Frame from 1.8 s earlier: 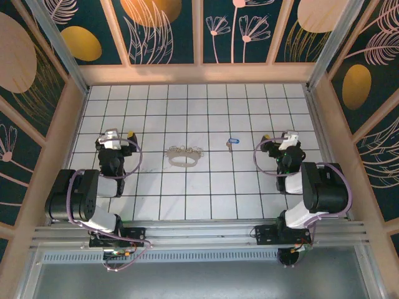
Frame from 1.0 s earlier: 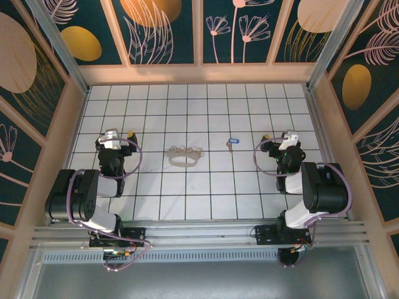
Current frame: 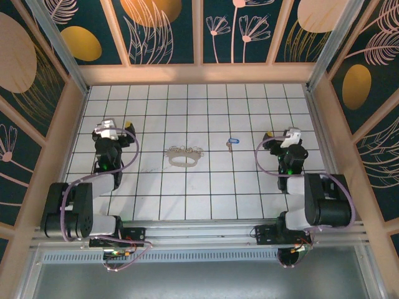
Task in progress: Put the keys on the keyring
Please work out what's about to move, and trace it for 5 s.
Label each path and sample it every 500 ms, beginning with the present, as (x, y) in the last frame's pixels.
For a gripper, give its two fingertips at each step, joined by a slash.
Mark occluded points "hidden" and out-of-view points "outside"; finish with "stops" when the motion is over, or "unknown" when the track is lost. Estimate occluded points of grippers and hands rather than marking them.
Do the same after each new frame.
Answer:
robot's left gripper: (104, 127)/(127, 123) (109, 124)/(129, 116) (151, 132)/(168, 127) (167, 148)/(182, 142) (170, 149)/(185, 144) (174, 144)/(188, 138) (173, 133)/(188, 129) (168, 130)/(184, 125) stops
robot's right gripper: (270, 132)/(290, 135) (272, 114)/(290, 122) (232, 133)/(247, 136) (210, 143)/(223, 144) (207, 148)/(218, 149) (203, 152)/(213, 152) (200, 156)/(210, 154) (200, 156)/(208, 153) (203, 160)/(209, 157) (203, 158)/(208, 156) (205, 156)/(205, 156)

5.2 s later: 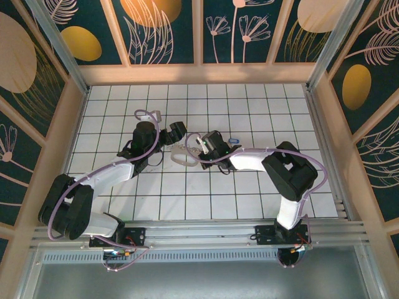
metal key holder with rings: (186, 154) (191, 146) (198, 135) (203, 136) (203, 135) (204, 135) (201, 136) (198, 138) stops
robot's left gripper: (168, 130)/(183, 125) (169, 130)/(185, 124) (177, 123)/(187, 122) (184, 121)/(190, 122) (180, 121)/(189, 121) (189, 121)/(193, 122) (193, 121)/(196, 123) (194, 123)/(196, 125) stops
robot's right gripper: (203, 156)/(204, 156) (201, 135)/(201, 135) (201, 123)/(201, 122) (202, 120)/(202, 120) (203, 121)/(203, 121) (206, 121)/(206, 121) (201, 123)/(201, 123) (200, 124)/(200, 124) stops

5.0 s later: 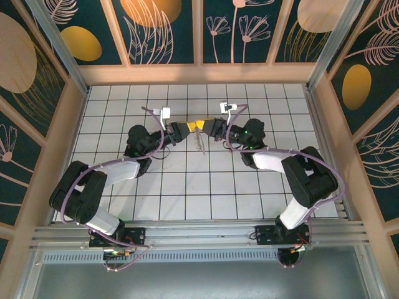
metal key holder with rings: (199, 140) (200, 139) (202, 138) (201, 138) (201, 138) (196, 139) (201, 137) (203, 134) (204, 132) (204, 135) (204, 135)
robot's left gripper: (195, 124)/(195, 124) (195, 125)/(195, 125) (196, 125)/(196, 125) (196, 125)/(196, 125) (196, 125)/(197, 126) (197, 126)/(197, 126) (200, 124)/(200, 124) (203, 118)/(203, 118) stops
robot's right gripper: (197, 122)/(197, 122) (198, 121)/(198, 121) (200, 122)/(200, 122) (201, 122)/(201, 122) (200, 123)/(200, 123) (200, 122)/(201, 122) (213, 116)/(215, 114) (215, 118)/(217, 114) (210, 119)/(211, 116) (207, 120)/(208, 117) (206, 118)/(206, 116)

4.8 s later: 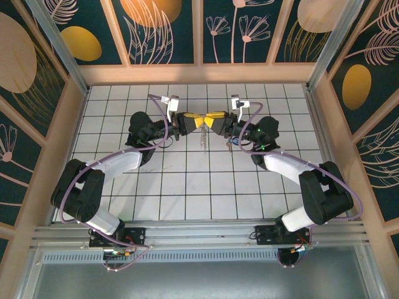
metal key holder with rings: (204, 136) (204, 135) (205, 131) (204, 129) (204, 127) (203, 125) (201, 126) (201, 126) (201, 128) stops
robot's left gripper: (203, 119)/(203, 119) (204, 120)/(204, 120) (193, 112)/(195, 115) (190, 109)/(192, 111) (191, 109)/(192, 111) (192, 110)/(193, 111) (196, 113)/(196, 114) stops
robot's right gripper: (206, 118)/(207, 116) (206, 117)/(206, 117) (209, 113)/(209, 113) (212, 107)/(212, 107) (208, 108)/(208, 108) (206, 107)/(206, 107) (205, 108)/(205, 108) (204, 109)/(204, 109) stops

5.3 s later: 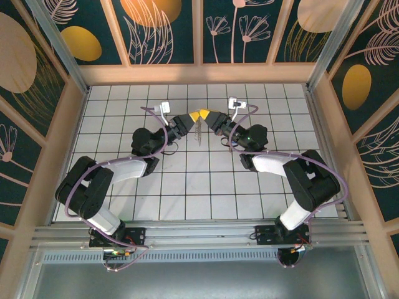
metal key holder with rings: (198, 129) (202, 133) (209, 130) (209, 131) (212, 123) (207, 125) (207, 128) (211, 126) (208, 130) (209, 127) (213, 121)
robot's left gripper: (199, 114)/(199, 114) (201, 116)/(201, 116) (207, 113)/(207, 114) (206, 116)/(207, 116) (210, 108)/(210, 108) (208, 105)/(208, 105) (209, 110)/(209, 110) (210, 112)/(210, 112) (211, 112)/(211, 112) (211, 112)/(211, 112) (200, 105)/(201, 105)
robot's right gripper: (202, 110)/(202, 110) (211, 110)/(212, 109) (234, 115)/(236, 113) (233, 123)/(237, 122) (232, 119)/(236, 119) (229, 110)/(232, 109) (221, 110)/(222, 108) (215, 113)/(216, 111) (214, 112)/(215, 111) (214, 111)/(214, 110) (218, 104)/(218, 104)

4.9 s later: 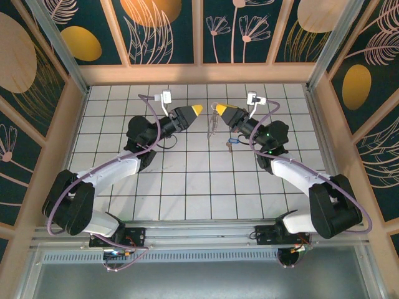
metal key holder with rings: (213, 121) (211, 121) (209, 121) (207, 121) (206, 122) (205, 123) (199, 125) stops
robot's right gripper: (218, 106)/(218, 105) (212, 106)/(212, 106) (211, 105)/(211, 105) (211, 105)/(211, 105) (210, 105)/(210, 105) (209, 104)/(209, 104) (205, 106)/(205, 106) stops

